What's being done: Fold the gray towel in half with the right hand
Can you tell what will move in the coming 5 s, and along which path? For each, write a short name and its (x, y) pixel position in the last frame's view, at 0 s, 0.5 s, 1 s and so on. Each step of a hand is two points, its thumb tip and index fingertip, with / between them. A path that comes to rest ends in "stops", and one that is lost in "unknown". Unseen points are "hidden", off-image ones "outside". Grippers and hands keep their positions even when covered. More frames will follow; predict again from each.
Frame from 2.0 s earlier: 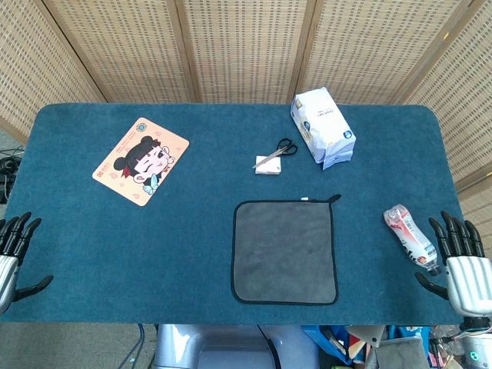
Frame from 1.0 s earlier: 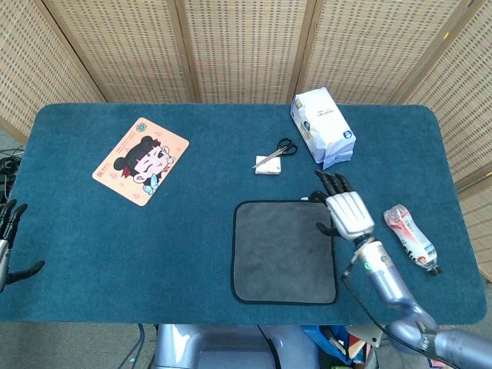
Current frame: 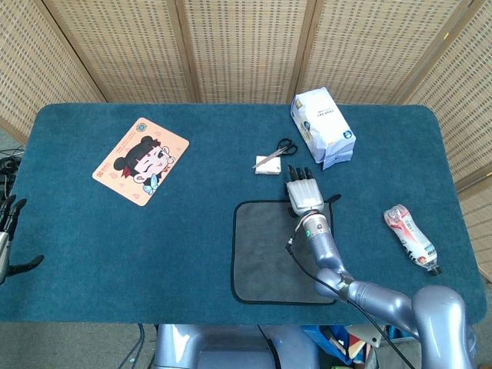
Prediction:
gray and green towel: (284, 252) (284, 252) (284, 253) (284, 255) (284, 259) (284, 265) (284, 271) (284, 273) stops
left robot hand: (43, 256)/(26, 199) (43, 255)/(25, 198) (42, 254)/(24, 198) (44, 256)/(27, 199) (48, 259)/(32, 202) stops
right robot hand: (290, 208)/(289, 166) (288, 206)/(288, 171) (287, 204)/(287, 175) (287, 210)/(285, 180) (285, 223)/(281, 191) (283, 241)/(278, 213) (281, 258)/(273, 233) (281, 264)/(273, 239) (283, 273)/(273, 248) (284, 277)/(274, 252) (285, 288)/(268, 268)

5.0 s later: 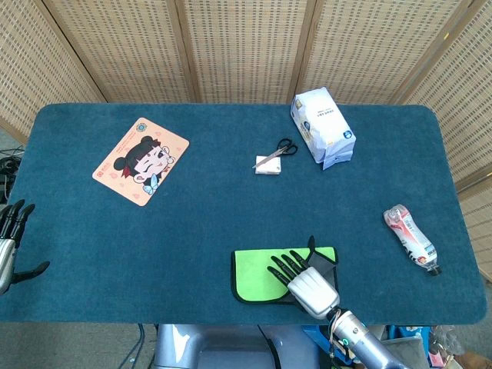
right robot hand: (285, 288)/(268, 268) (301, 268)/(284, 221) (311, 247)/(305, 208) (323, 259)/(314, 216) (329, 264)/(323, 224) (326, 267)/(320, 228) (323, 266)/(319, 232) (323, 264)/(318, 236) (323, 265)/(317, 235) (326, 272)/(318, 236) (334, 282)/(323, 242)

